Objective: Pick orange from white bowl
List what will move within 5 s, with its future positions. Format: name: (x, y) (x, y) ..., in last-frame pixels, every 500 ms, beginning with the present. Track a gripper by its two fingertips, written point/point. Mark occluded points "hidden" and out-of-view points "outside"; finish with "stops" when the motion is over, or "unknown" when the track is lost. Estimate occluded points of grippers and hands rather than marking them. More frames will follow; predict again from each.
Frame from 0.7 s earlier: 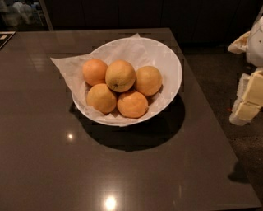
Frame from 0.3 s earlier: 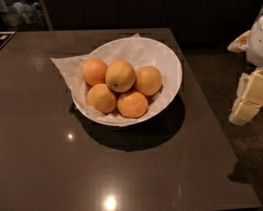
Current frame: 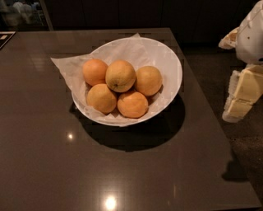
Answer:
robot gripper: (230, 118)/(222, 45) (222, 117)/(210, 43) (203, 107)/(189, 35) (177, 93)/(162, 25) (173, 89)/(158, 23) (159, 90)/(153, 32) (150, 90)/(148, 36) (141, 90)/(142, 40) (130, 90)/(134, 44) (122, 94)/(127, 50) (119, 93)/(124, 59)

